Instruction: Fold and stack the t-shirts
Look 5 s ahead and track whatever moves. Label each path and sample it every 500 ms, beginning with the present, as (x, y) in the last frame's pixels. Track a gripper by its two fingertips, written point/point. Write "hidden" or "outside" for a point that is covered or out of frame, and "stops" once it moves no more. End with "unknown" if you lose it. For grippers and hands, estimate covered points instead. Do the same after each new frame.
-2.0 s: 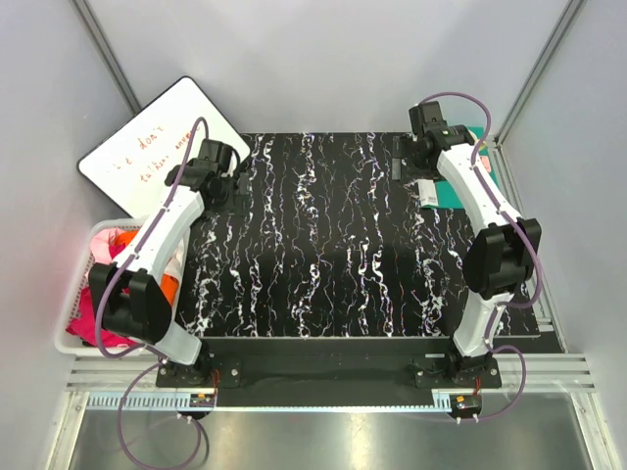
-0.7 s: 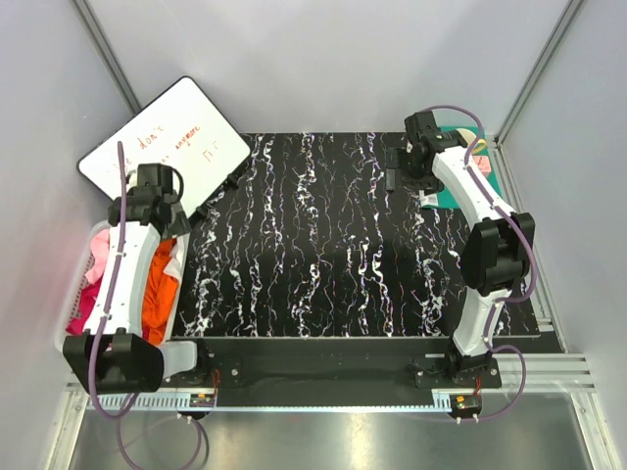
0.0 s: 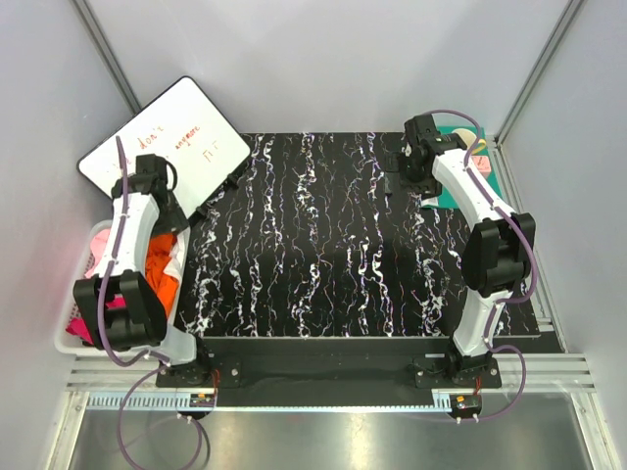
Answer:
orange t-shirt: (152, 280) (152, 280) (152, 279) (153, 274) (154, 266) (158, 244) (179, 204) (267, 190) (358, 192) (378, 204) (307, 253)
robot's left gripper: (138, 248)/(172, 235) (130, 257)/(163, 243) (131, 254)/(151, 245) (144, 243)/(144, 243) (135, 220)/(135, 219) (155, 187)/(155, 187) (154, 119)/(154, 119) (254, 125)/(254, 125) (374, 141)/(374, 141) (323, 149)/(323, 149) (265, 246)/(266, 246)
robot's right gripper: (390, 197)/(421, 198) (388, 199)/(419, 200) (387, 199)/(418, 201) (386, 201)/(417, 202) (384, 202)/(415, 203) (383, 205)/(414, 206) (384, 208)/(414, 209) (391, 208)/(423, 208) (424, 191)/(457, 195) (435, 191)/(468, 197) (426, 200)/(457, 207)

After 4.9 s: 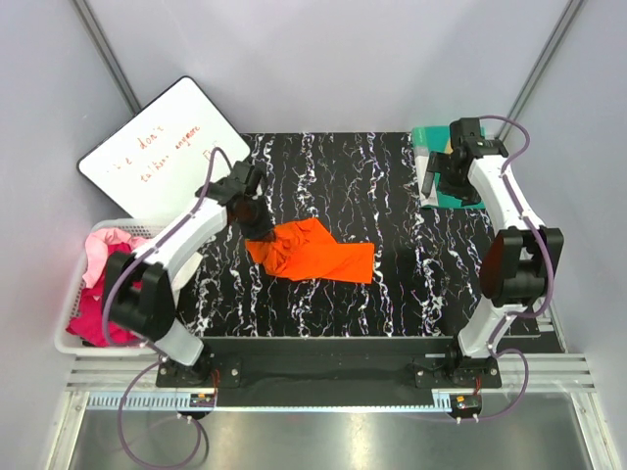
orange t-shirt: (308, 253) (305, 253) (298, 253) (298, 253) (298, 253) (298, 253) (296, 253) (293, 252) (310, 202) (316, 182) (341, 185)
robot's left gripper: (273, 238)/(273, 238) (242, 253)/(248, 250) (195, 280)/(228, 265) (204, 246)/(240, 234) (225, 246)/(252, 244) (237, 242)/(257, 243) (238, 244)/(238, 244) (215, 247)/(215, 247) (221, 194)/(221, 194) (221, 182)/(221, 182) (244, 173)/(244, 173)
robot's right gripper: (429, 197)/(461, 204) (403, 208)/(435, 213) (368, 220)/(397, 221) (333, 207)/(358, 206) (305, 222)/(315, 223) (303, 228)/(313, 230) (304, 231)/(309, 232) (303, 224)/(303, 224) (339, 148)/(339, 148) (394, 107)/(394, 107) (455, 97)/(455, 97)

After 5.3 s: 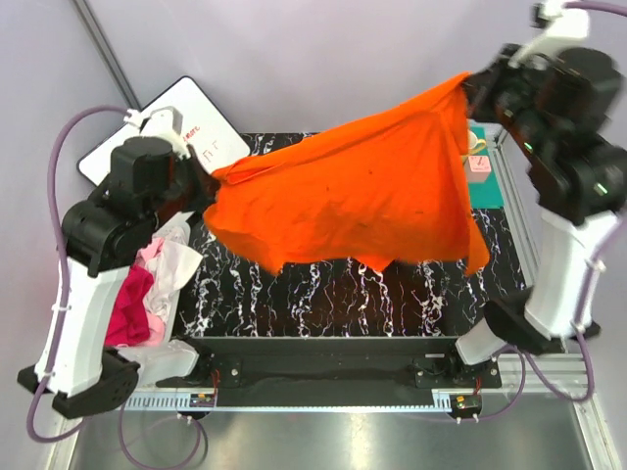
orange t-shirt: (360, 187) (326, 229) (302, 256) (304, 256) (304, 256) (304, 256) (304, 256) (304, 256) (304, 255) (300, 238) (295, 204)
robot's left gripper: (218, 181)/(218, 181) (219, 238)/(219, 238) (208, 243)/(208, 243) (185, 272)/(221, 262) (215, 215)/(250, 209) (254, 191)/(284, 190) (270, 194)/(298, 193) (280, 195)/(307, 192) (303, 189)/(303, 189) (290, 170)/(290, 170) (246, 116)/(246, 116)
robot's right gripper: (462, 79)/(462, 79) (358, 159)/(358, 159) (347, 131)/(348, 131) (360, 205)/(378, 204) (402, 241)/(422, 243) (396, 247)/(415, 250) (398, 254)/(409, 257) (400, 256)/(400, 256) (400, 252)/(400, 252) (400, 245)/(400, 245) (403, 187)/(403, 187)

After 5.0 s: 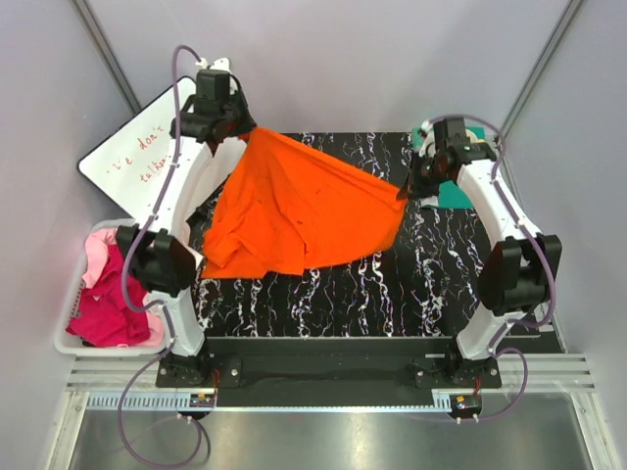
orange t-shirt: (294, 209) (311, 218) (318, 240) (315, 241) (315, 241) (315, 241) (315, 241) (315, 241) (314, 240) (309, 237) (310, 236)
robot's left gripper: (251, 121)/(251, 121) (266, 221)/(266, 221) (258, 258)/(289, 258) (261, 222)/(283, 221) (248, 218)/(267, 217) (250, 226)/(267, 226) (261, 233)/(276, 234) (260, 229)/(276, 229) (268, 233)/(268, 233) (243, 191)/(243, 191) (244, 213)/(247, 212)
robot's right gripper: (401, 198)/(401, 198) (413, 221)/(413, 221) (411, 234)/(411, 234) (410, 235)/(410, 235) (409, 236)/(409, 236) (408, 238)/(408, 238) (407, 238)/(407, 238) (408, 243)/(408, 243) (408, 243)/(408, 243) (406, 223)/(406, 223) (408, 216)/(408, 216)

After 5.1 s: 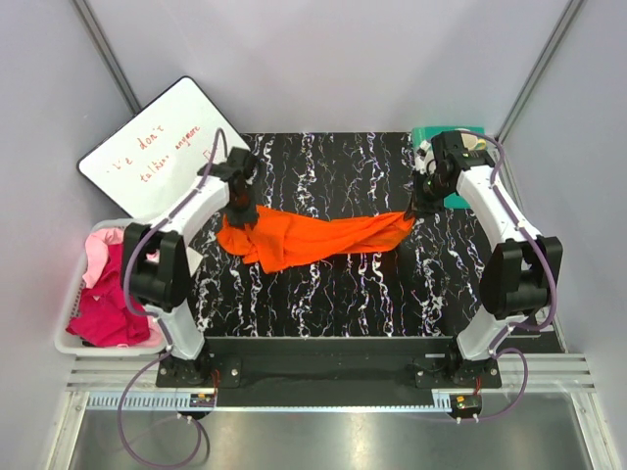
orange t-shirt: (311, 236) (311, 238) (311, 234) (314, 223) (331, 199) (324, 234) (330, 246) (325, 250) (322, 245) (324, 248) (326, 255)
robot's left gripper: (243, 227)/(250, 226) (244, 230)/(259, 228) (254, 222)/(254, 222) (218, 178)/(218, 178) (164, 166)/(164, 166) (111, 198)/(111, 198) (200, 115)/(200, 115) (236, 169)/(236, 169) (239, 172)/(239, 172) (236, 174)/(236, 174) (238, 212)/(238, 212)
robot's right gripper: (408, 219)/(408, 219) (408, 219)/(408, 219) (407, 221)/(407, 221) (409, 202)/(409, 202) (466, 135)/(466, 135) (516, 193)/(516, 193) (455, 154)/(455, 154) (400, 195)/(400, 195) (399, 175)/(399, 175) (407, 171)/(407, 171) (410, 187)/(410, 187)

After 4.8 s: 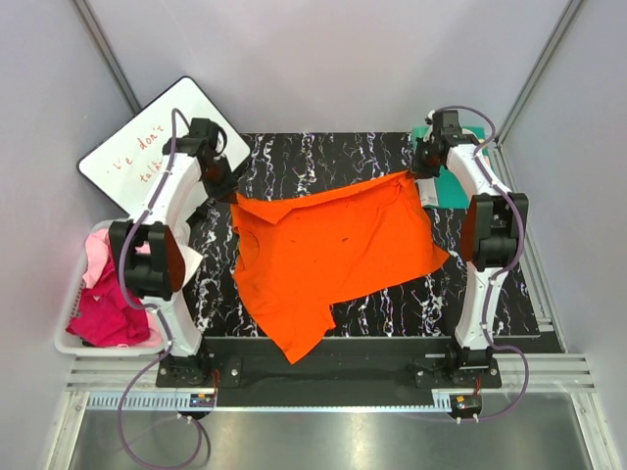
orange t-shirt: (325, 252) (326, 260) (326, 262) (328, 261) (329, 258) (329, 258) (329, 258) (323, 254) (311, 247) (306, 243) (306, 243)
robot's left gripper: (236, 201)/(236, 201) (240, 239)/(240, 239) (225, 260)/(253, 250) (224, 264)/(255, 252) (224, 263)/(256, 252) (229, 227)/(257, 217) (248, 233)/(249, 232) (229, 216)/(229, 216) (217, 207)/(238, 200) (208, 197)/(236, 189) (211, 206)/(239, 198)
robot's right gripper: (409, 177)/(409, 177) (411, 199)/(411, 199) (419, 205)/(419, 205) (422, 182)/(423, 182) (418, 200)/(447, 202) (414, 173)/(444, 177) (410, 174)/(439, 179) (398, 177)/(424, 183) (389, 185)/(413, 192) (390, 202)/(395, 204) (392, 202)/(392, 202)

